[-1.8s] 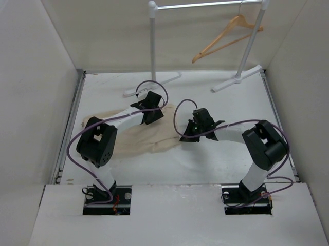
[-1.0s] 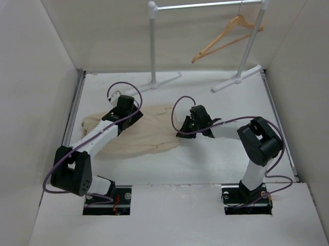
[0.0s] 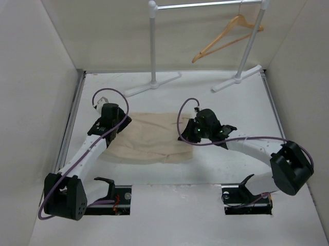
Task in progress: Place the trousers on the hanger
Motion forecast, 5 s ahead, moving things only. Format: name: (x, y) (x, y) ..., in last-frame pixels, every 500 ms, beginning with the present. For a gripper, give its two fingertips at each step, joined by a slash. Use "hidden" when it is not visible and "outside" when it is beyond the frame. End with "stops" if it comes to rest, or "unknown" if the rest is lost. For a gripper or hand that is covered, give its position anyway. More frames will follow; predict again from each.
wooden hanger: (229, 37) (229, 37) (229, 37) (229, 37) (229, 37) (229, 37) (229, 37) (230, 37) (229, 33) (225, 39) (217, 66)
robot's left gripper: (123, 123)/(129, 118) (109, 137)/(115, 130) (116, 135)/(122, 130) (140, 128)/(142, 127) (147, 131)/(153, 129) (149, 137)/(156, 134) (149, 138)/(157, 135) (150, 138)/(157, 135) (149, 137)/(157, 134) (151, 122)/(161, 117) (158, 85)/(168, 81)
robot's right gripper: (179, 139)/(179, 139) (185, 142)/(188, 144) (181, 121)/(182, 121) (184, 104)/(186, 106) (210, 44)/(217, 50) (216, 39)/(223, 47) (205, 45)/(212, 52) (199, 45)/(204, 50) (199, 48)/(201, 50) (196, 52)/(198, 54) (191, 88)/(193, 89)

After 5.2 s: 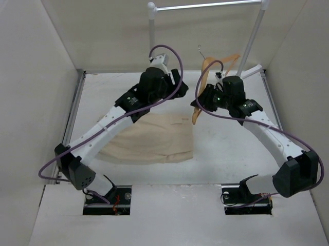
beige trousers: (147, 138) (147, 138) (147, 138) (147, 138) (147, 138) (147, 138) (148, 138) (153, 137) (157, 136) (162, 128) (169, 116)
wooden hanger: (213, 81) (203, 99) (202, 112) (198, 132) (190, 138) (193, 138) (189, 138) (167, 137) (157, 135) (162, 121) (169, 107)
robot's left gripper: (175, 89)/(188, 87) (191, 94)/(201, 94) (198, 98)/(201, 98) (193, 124)/(196, 124) (185, 134)/(187, 133) (187, 136)/(190, 135) (184, 136)/(186, 135) (157, 134)/(160, 133) (153, 131)/(155, 130) (157, 120)/(160, 120) (166, 94)/(169, 94)
robot's right gripper: (191, 104)/(194, 105) (186, 124)/(189, 124) (191, 129)/(195, 130) (203, 139)/(203, 139) (193, 134)/(197, 136) (190, 135)/(196, 137) (192, 129)/(192, 129) (201, 127)/(201, 127) (203, 130)/(203, 130) (201, 127)/(207, 133) (192, 111)/(200, 112)

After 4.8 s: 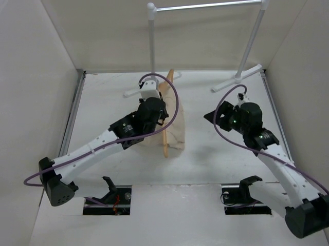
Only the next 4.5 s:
beige trousers: (164, 119) (175, 113) (177, 112) (179, 110) (192, 96) (205, 81) (212, 73) (212, 70) (216, 64) (219, 60)
wooden hanger: (166, 111) (175, 101) (177, 101) (180, 97) (197, 75) (214, 52) (222, 42) (222, 42) (223, 39) (224, 37)
robot's left gripper: (161, 103)/(165, 103) (173, 92)/(177, 92) (176, 89)/(179, 89) (173, 77)/(187, 77) (131, 63)/(144, 58) (134, 101)/(145, 97) (128, 106)/(138, 102) (129, 109)/(139, 104) (127, 109)/(140, 103) (139, 114)/(158, 108)
robot's right gripper: (204, 116)/(212, 120) (170, 120)/(178, 118) (164, 118)/(169, 117) (166, 113)/(168, 114) (179, 92)/(181, 94) (198, 52)/(199, 55) (200, 43)/(201, 46) (202, 46)/(203, 49) (206, 39)/(212, 51) (223, 87)/(234, 97)

